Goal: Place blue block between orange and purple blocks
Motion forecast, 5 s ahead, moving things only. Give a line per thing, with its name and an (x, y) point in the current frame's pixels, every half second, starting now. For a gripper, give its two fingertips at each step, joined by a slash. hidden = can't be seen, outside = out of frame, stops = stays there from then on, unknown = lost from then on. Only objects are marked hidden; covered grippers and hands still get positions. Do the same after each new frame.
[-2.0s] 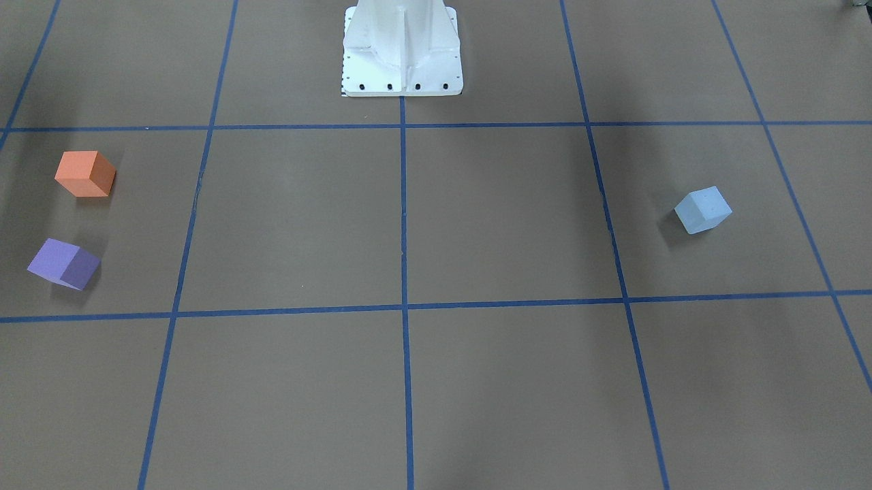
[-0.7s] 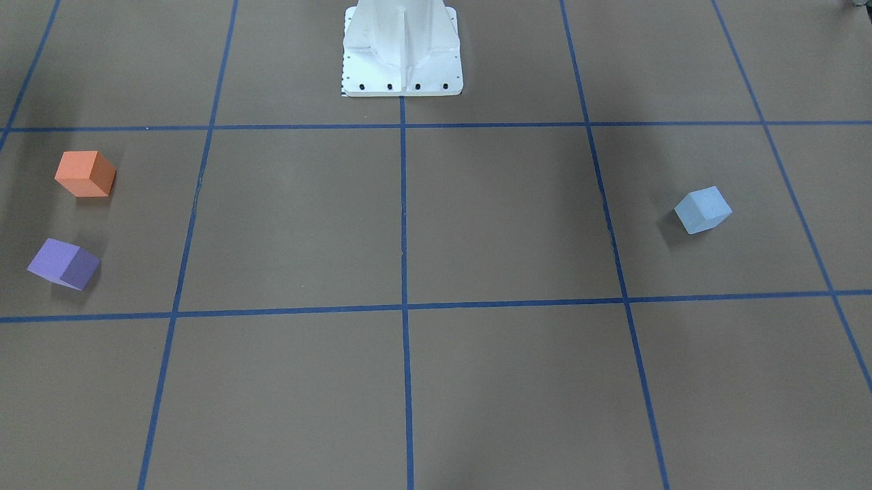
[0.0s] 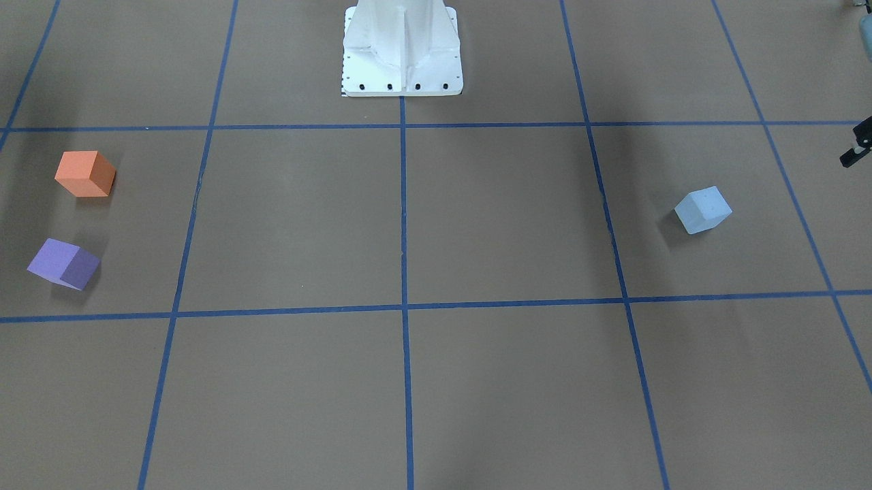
light blue block: (703, 210) (703, 210) (703, 210) (703, 210) (703, 210) (687, 210) (620, 217) (515, 221) (440, 219) (418, 221) (402, 223)
robot's left gripper: outside/(843, 166) (801, 193)/(759, 190) (730, 202)/(691, 204) (724, 207)/(685, 211) (717, 213)/(681, 216) (699, 215)/(673, 216) (638, 229)/(612, 227) (524, 222)/(496, 219) (432, 225)/(403, 224) (420, 228)/(385, 227) (449, 237)/(401, 231)

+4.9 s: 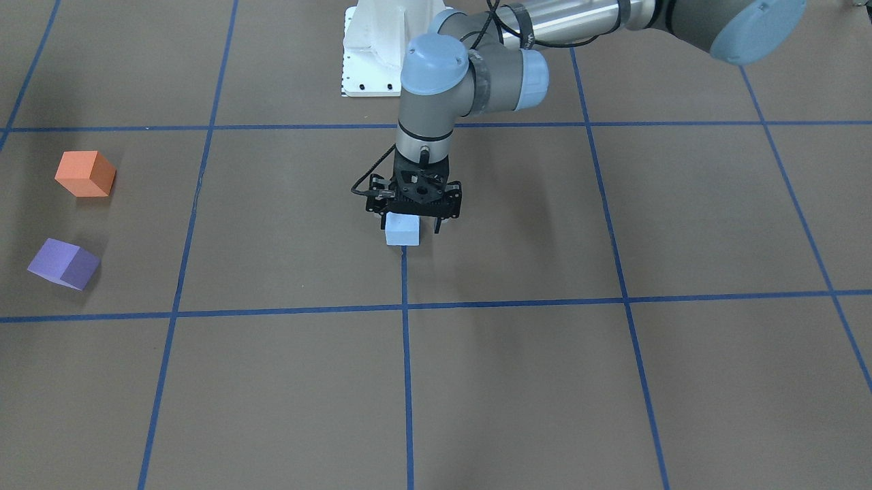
light blue block: (402, 223) (402, 223) (402, 223) (402, 223) (402, 223) (402, 223) (402, 223) (401, 225) (399, 226) (307, 224) (184, 218)
robot's left gripper: (434, 231)/(386, 227) (527, 250)/(477, 242) (620, 255)/(568, 256) (692, 246)/(643, 249) (855, 220)/(800, 213) outside outside outside outside outside outside
robot's right gripper: outside outside (162, 174)/(99, 203) (318, 180)/(259, 198) (407, 205)/(352, 213) (433, 221)/(382, 225) (433, 227)/(386, 229) (426, 227)/(381, 229) (418, 230)/(384, 231) (345, 233)/(312, 235) (192, 228)/(155, 233)

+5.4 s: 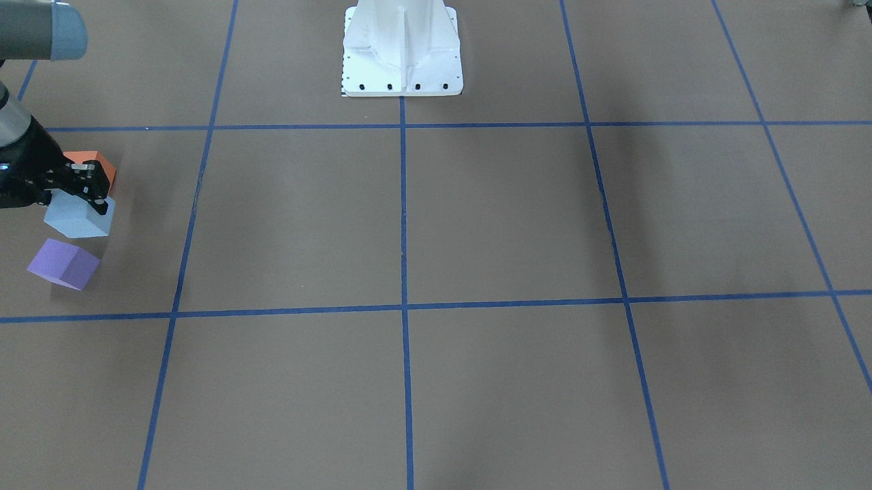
light blue block: (79, 212) (60, 219) (75, 217) (82, 216) (77, 216) (82, 217) stops
robot's right gripper: (104, 214)/(68, 217) (79, 220)/(50, 219) (98, 220)/(69, 220) (102, 214)/(63, 217) (52, 210)/outside outside outside outside outside outside outside

